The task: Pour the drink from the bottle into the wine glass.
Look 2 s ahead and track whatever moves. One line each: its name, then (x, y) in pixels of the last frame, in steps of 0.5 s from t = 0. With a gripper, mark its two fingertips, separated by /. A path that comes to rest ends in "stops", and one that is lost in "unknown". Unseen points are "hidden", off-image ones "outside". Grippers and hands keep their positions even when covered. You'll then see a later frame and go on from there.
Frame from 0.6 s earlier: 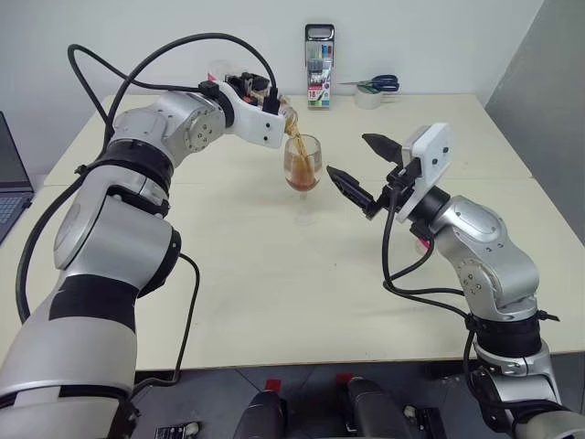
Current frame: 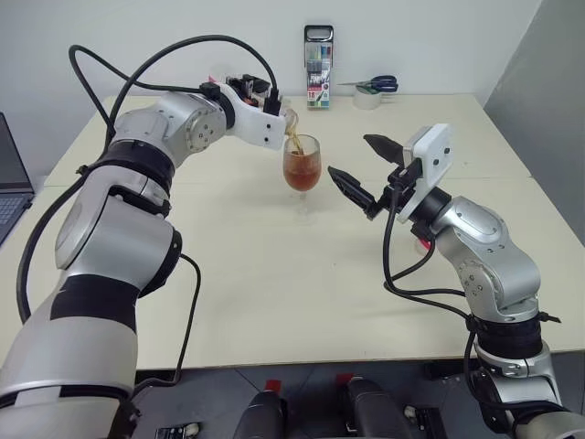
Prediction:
clear plastic drink bottle: (250, 95) (245, 106) (180, 152) (184, 191) (185, 194)
left gripper: (264, 80)/(247, 110) (239, 88)/(249, 112) (163, 149)/(197, 148) (165, 185)/(200, 181) (168, 188)/(204, 186)
right gripper: (327, 166)/(363, 136) (322, 170)/(356, 142) (330, 240)/(351, 200) (324, 262)/(341, 218) (324, 253)/(344, 212)

